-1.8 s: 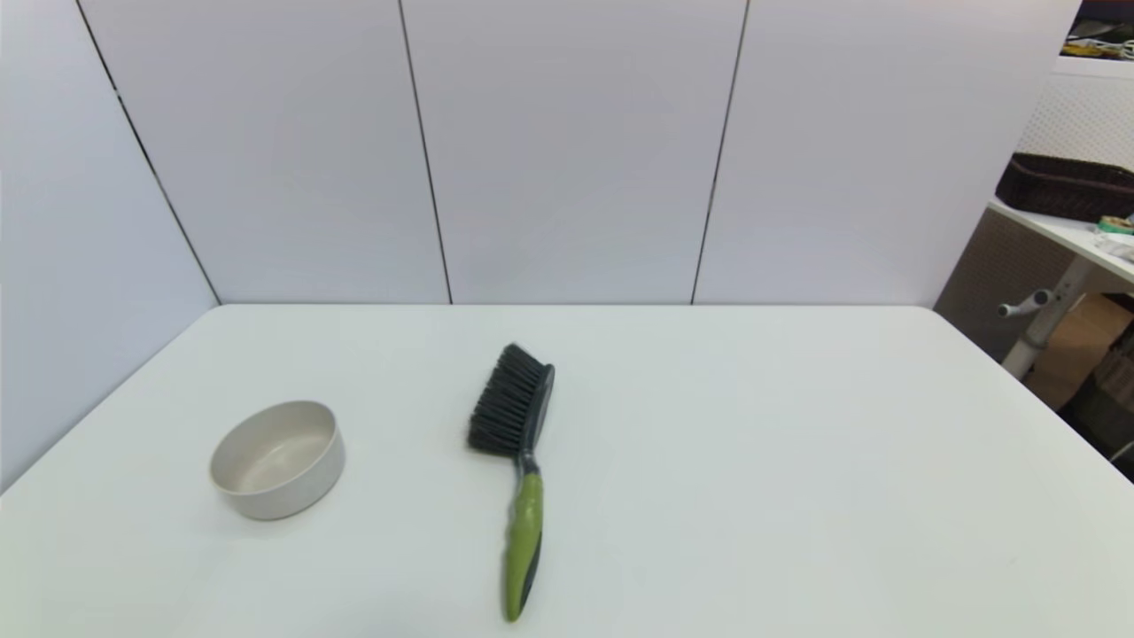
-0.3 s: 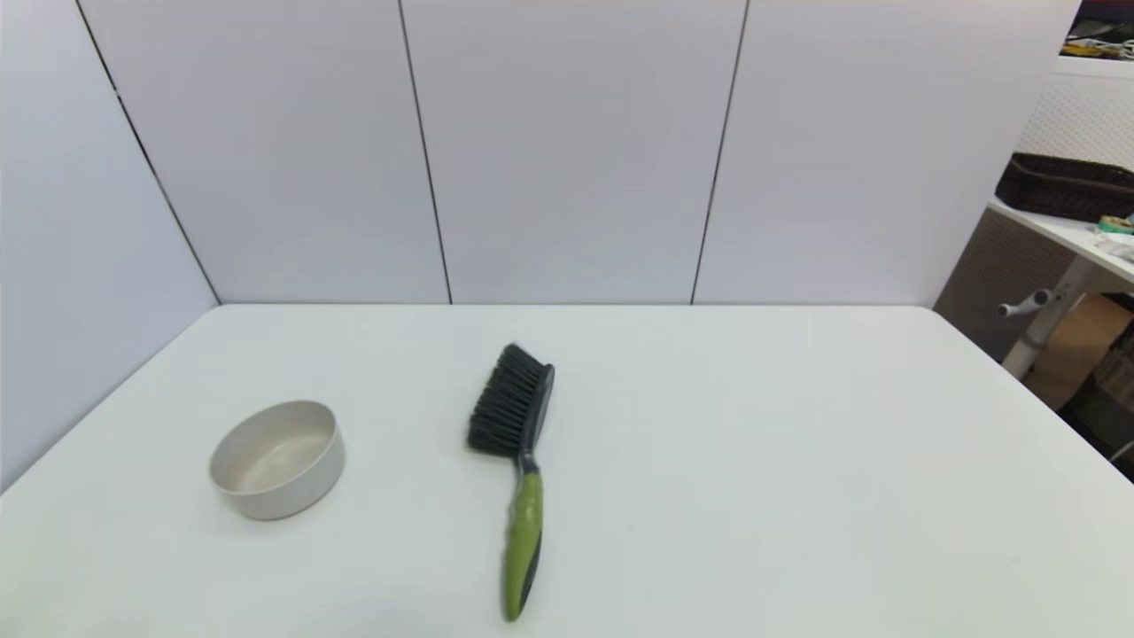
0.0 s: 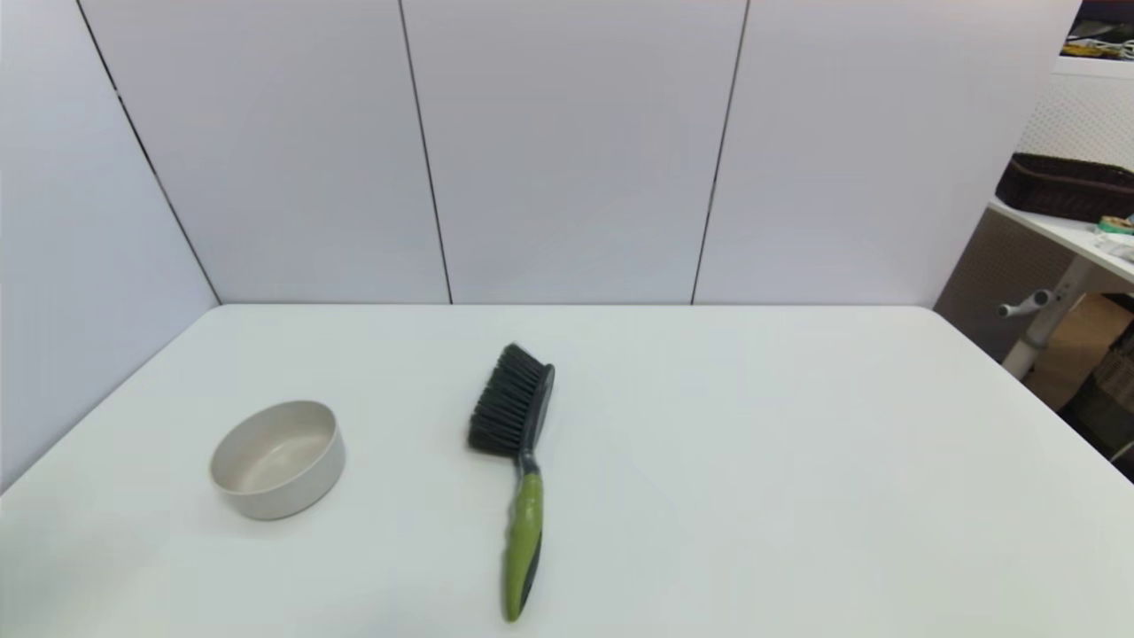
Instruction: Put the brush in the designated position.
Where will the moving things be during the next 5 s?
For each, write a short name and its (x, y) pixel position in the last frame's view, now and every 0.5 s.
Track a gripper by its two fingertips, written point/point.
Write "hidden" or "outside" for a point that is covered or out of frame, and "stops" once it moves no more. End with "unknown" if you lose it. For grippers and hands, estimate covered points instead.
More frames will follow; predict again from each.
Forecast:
hand brush with green handle: (519, 468) (519, 468) (519, 468) (519, 468) (519, 468) (519, 468) (519, 468) (520, 468) (521, 467) (489, 409) (279, 302)
robot's left gripper: outside (352, 211)/(439, 284) (503, 347)/(600, 399) (475, 408)/(577, 399) (450, 466)/(552, 448) (484, 477)/(579, 468) (488, 477)/(582, 477) (505, 474)/(572, 478) (526, 473)/(540, 473) (505, 440)/(520, 441) (318, 297)/(334, 298)

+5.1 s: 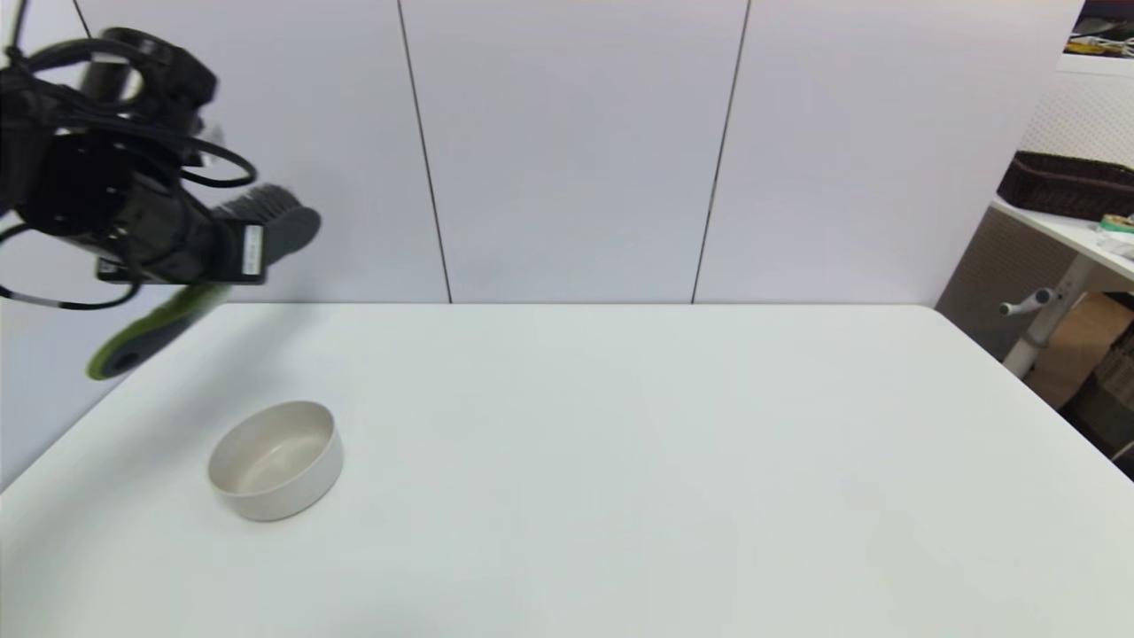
hand brush with green handle: (213, 271) (59, 316) (86, 409) (97, 454) (117, 457) (136, 459) (156, 458) (168, 457) stops
robot's left gripper: (236, 275)/(253, 276) (65, 332)/(82, 334) (104, 441)/(118, 442) (119, 467)/(134, 465) (147, 460)/(161, 458) (153, 444)/(167, 443) (153, 441)/(201, 436) (87, 324)/(170, 324) outside/(18, 181) outside/(107, 538) outside

